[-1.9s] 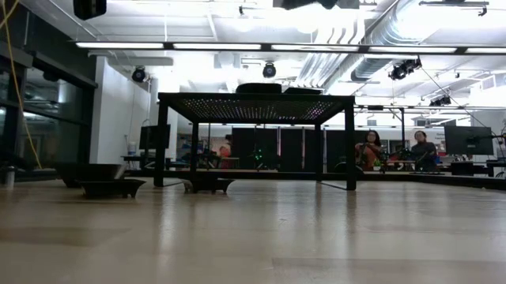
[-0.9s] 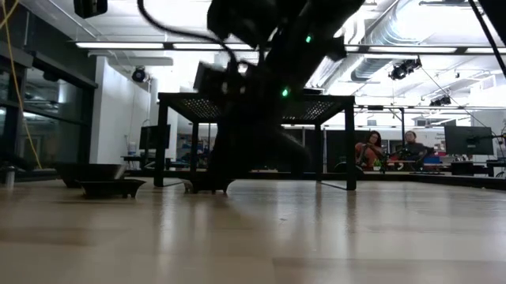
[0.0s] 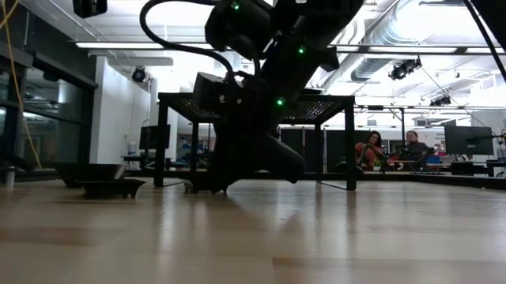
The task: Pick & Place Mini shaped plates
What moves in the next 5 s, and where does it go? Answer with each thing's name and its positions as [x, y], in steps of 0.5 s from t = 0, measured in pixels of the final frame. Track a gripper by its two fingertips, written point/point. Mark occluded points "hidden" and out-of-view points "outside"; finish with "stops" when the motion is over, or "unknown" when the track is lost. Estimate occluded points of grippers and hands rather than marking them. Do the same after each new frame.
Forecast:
black footed mini plate: [208, 186] [209, 185] [211, 184] [197, 152] [228, 117] [270, 83] [313, 50] [309, 62] [304, 73] [300, 85] [301, 89]
robot's right gripper: [213, 187]/[209, 178] [213, 186]/[212, 184] [216, 187]/[216, 186] [206, 157]/[206, 157] [195, 66]/[195, 66] [276, 34]/[276, 34] [322, 48]/[322, 48] [312, 84]/[312, 84] [308, 85]/[308, 85] stops

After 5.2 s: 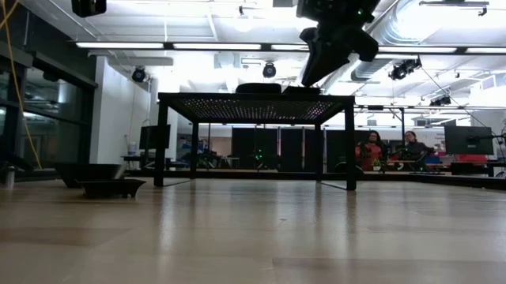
robot's left gripper: outside outside [139, 1]/outside [130, 55]/[136, 43] [137, 76]/[144, 66] [126, 97]/[139, 84] [104, 128]/[125, 121] [90, 163]/[109, 163] [99, 174]/[116, 176] [90, 190]/[102, 191] [100, 185]/[106, 185]
robot's right gripper: [306, 86]/[304, 85] [301, 65]/[300, 66] [328, 30]/[328, 38] outside/[369, 10] outside outside outside outside stops

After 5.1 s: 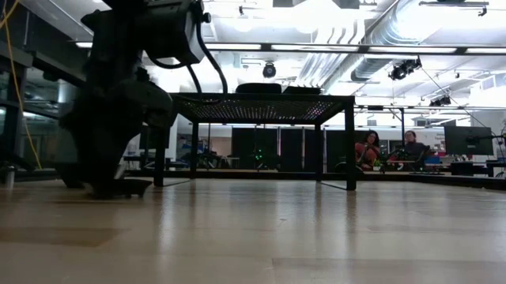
black footed mini plate: [118, 188] [117, 189] [123, 182] [154, 144] [183, 103] hidden hidden hidden hidden hidden hidden
robot's left gripper: [100, 185]/[106, 184] [99, 184]/[101, 184] [99, 180]/[99, 180] [144, 128]/[144, 128] [180, 62]/[180, 62] outside outside outside stops

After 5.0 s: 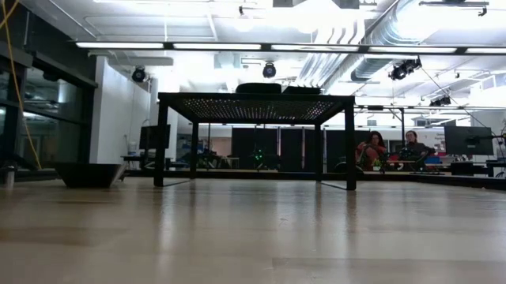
black footed mini plate: hidden hidden hidden hidden hidden hidden [315, 35] [314, 45] [313, 62] [306, 74] [303, 78]
robot's left gripper: outside outside outside outside outside outside outside outside [152, 1]/outside outside outside
robot's right gripper: outside outside outside outside outside outside [322, 30]/[322, 30] [327, 49]/[327, 49] [324, 60]/[324, 60] [315, 70]/[315, 70] [314, 72]/[314, 72]

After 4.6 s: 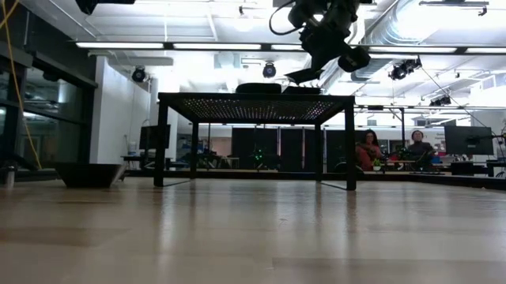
black footed mini plate: [304, 76] [302, 79] [302, 89] stops
robot's left gripper: outside outside outside outside outside outside [135, 19]/[136, 7] [150, 65]/[157, 57] [136, 128]/[148, 122] [121, 134]/[133, 131] [117, 141]/[128, 138]
robot's right gripper: [314, 71]/[314, 71] [312, 75]/[312, 75] [312, 87]/[312, 87] [311, 88]/[315, 91] [309, 76]/[316, 83] [311, 59]/[321, 68] [336, 28]/[343, 37] [354, 3]/[358, 13] outside/[356, 6] outside/[357, 8] [355, 3]/[358, 12]

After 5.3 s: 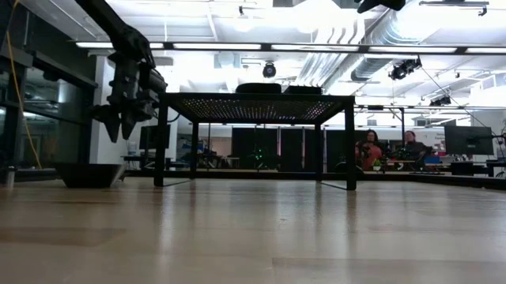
black square mini plate: [109, 174] [109, 174] [109, 174] [109, 174] [109, 174] [109, 174] [109, 174] [108, 172] [110, 162] [111, 152] [167, 71]
robot's left gripper: [116, 141]/[126, 139] [110, 146]/[121, 145] [114, 144]/[126, 143] [134, 144]/[145, 144] [113, 163]/[124, 165] [108, 175]/[119, 178] [109, 175]/[118, 178] [112, 176]/[112, 177] [111, 172]/[111, 172] [118, 144]/[118, 144] [152, 81]/[152, 81]

